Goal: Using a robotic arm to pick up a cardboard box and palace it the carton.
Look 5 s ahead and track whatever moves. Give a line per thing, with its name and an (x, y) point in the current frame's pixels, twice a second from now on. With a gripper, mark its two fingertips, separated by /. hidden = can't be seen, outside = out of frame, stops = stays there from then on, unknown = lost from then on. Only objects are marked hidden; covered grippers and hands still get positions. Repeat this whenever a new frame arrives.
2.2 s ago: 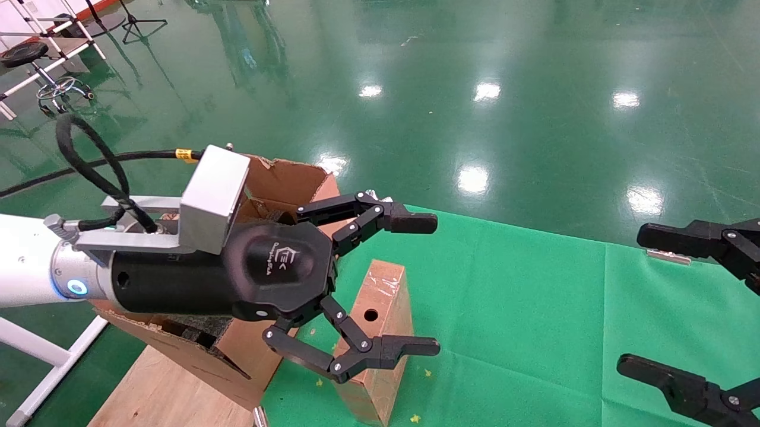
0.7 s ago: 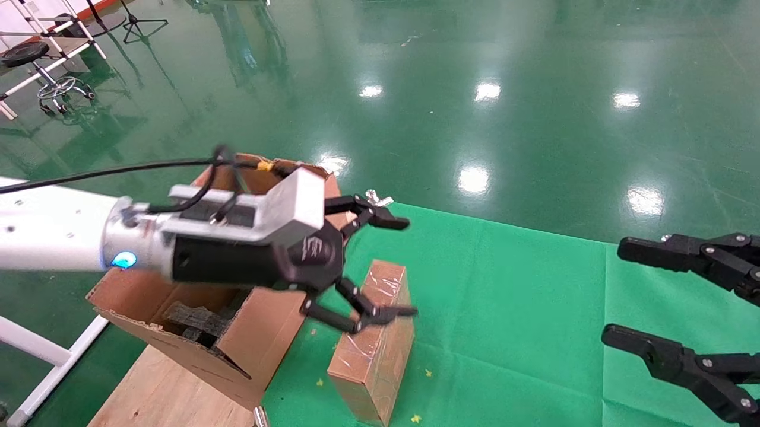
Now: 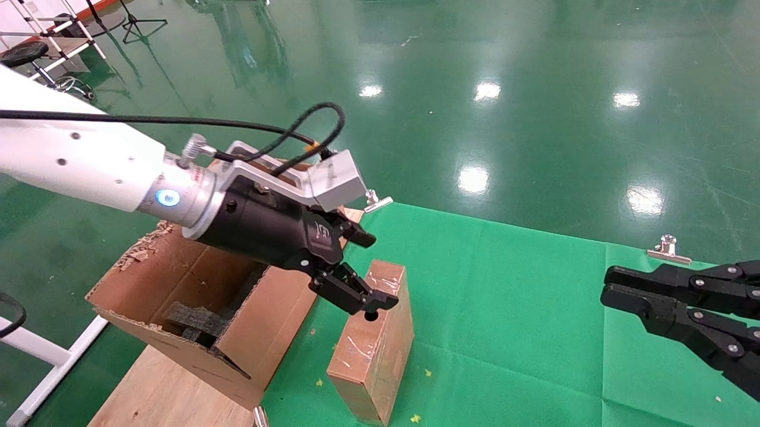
small taped cardboard box: (372, 343) (372, 343) (372, 343) (372, 343) (372, 343) (368, 343) (362, 313) (286, 195) (203, 187) (186, 232) (194, 243)
robot's left gripper: (396, 307)/(384, 252) (397, 315)/(376, 268) (410, 332)/(379, 287) (414, 352)/(382, 308) (412, 347)/(382, 303) (411, 345)/(386, 310) (401, 307)/(390, 289) (306, 155)/(299, 146) (206, 165)/(199, 157) (196, 213)/(189, 207) (203, 207)/(195, 201)

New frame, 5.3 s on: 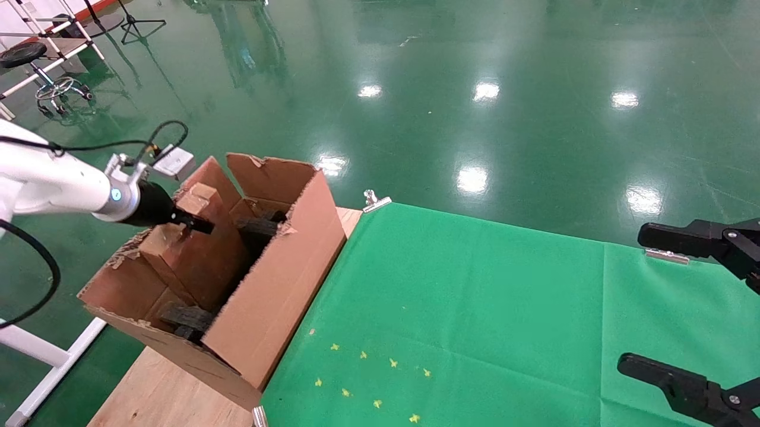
small taped cardboard box: (199, 250) (205, 268) (204, 268) (239, 293) (239, 293) (239, 293) (239, 293) (239, 293) (239, 293) hidden hidden
robot's left gripper: (211, 224)/(203, 219) (218, 251)/(211, 246) (218, 254)/(209, 247) (236, 234)/(219, 220) (249, 179)/(223, 157) (276, 185)/(250, 159) (342, 209)/(320, 176) (394, 240)/(377, 194) (428, 297)/(420, 224) (435, 389)/(440, 271) (434, 389)/(440, 271)

